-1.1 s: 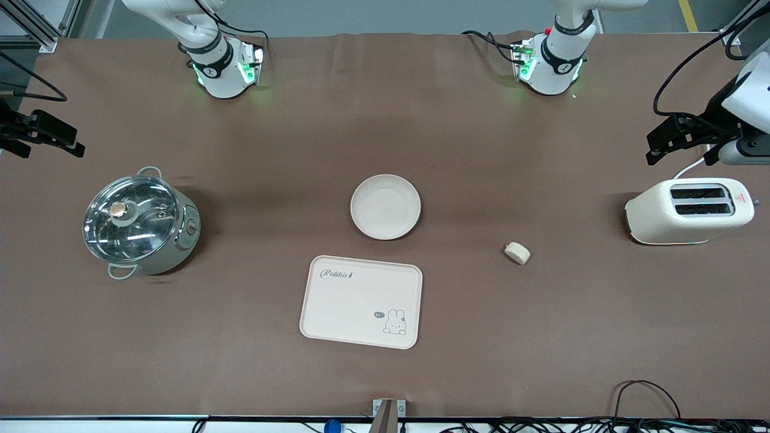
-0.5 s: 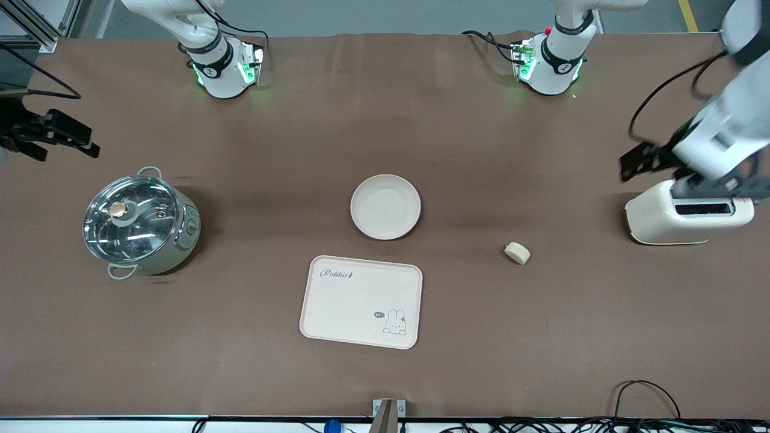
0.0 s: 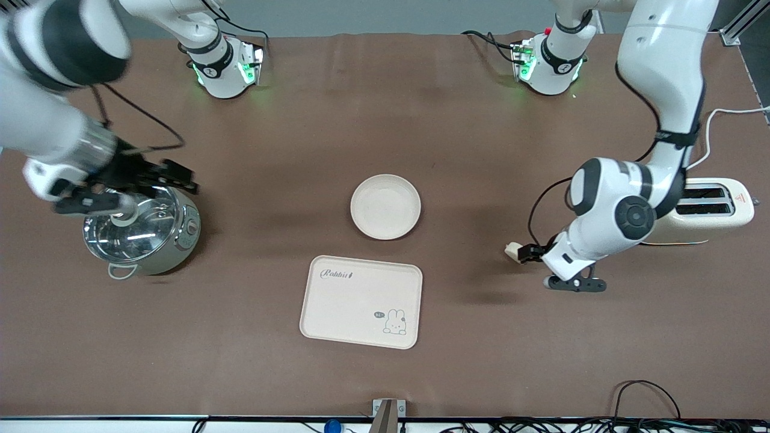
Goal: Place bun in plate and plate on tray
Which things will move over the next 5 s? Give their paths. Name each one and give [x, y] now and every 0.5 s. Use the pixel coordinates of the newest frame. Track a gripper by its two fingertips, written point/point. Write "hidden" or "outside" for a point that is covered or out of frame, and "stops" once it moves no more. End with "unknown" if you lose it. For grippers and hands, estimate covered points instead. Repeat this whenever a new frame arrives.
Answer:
small white bun: [517, 253] [517, 253] [517, 253] [459, 233] [407, 216] [393, 233] [388, 257] [381, 282] [369, 307] stops
round cream plate: [385, 207] [385, 207] [385, 207] [385, 207] [385, 205] [381, 222] [376, 244] [370, 266] [357, 291] stops
robot's left gripper: [524, 260]/[557, 262] [507, 253]/[533, 255] [510, 253]/[515, 253] [450, 228]/[454, 228] [400, 214]/[407, 212] [385, 217]/[412, 209] [480, 245]/[518, 243] [589, 232]/[636, 232] [650, 182]/[703, 184] [656, 165]/[710, 166] [660, 165]/[715, 167]
robot's right gripper: [158, 194]/[195, 190] [277, 209]/[310, 207] [325, 211]/[355, 208] [338, 206]/[363, 202] [351, 206]/[354, 206] [352, 207]/[354, 206] [351, 215]/[352, 214] [332, 264]/[334, 265] [324, 286]/[326, 287] [317, 292]/[329, 295] [306, 288]/[336, 292]

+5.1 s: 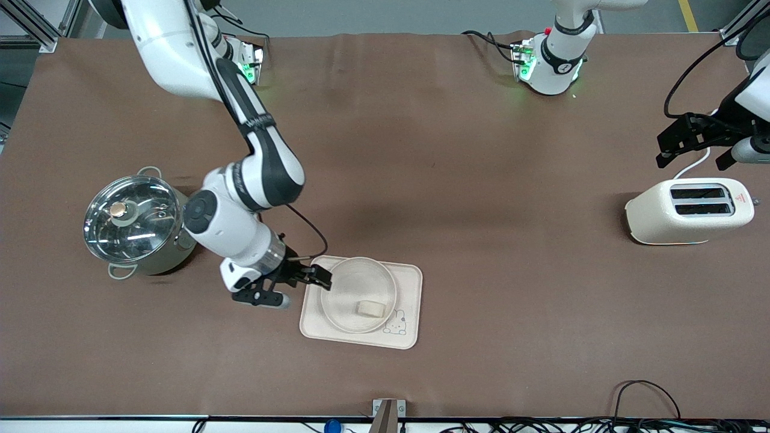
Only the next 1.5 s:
robot's right gripper: [295, 285]/[327, 287] [189, 238]/[229, 242] [90, 165]/[139, 170] [31, 138]/[83, 137]

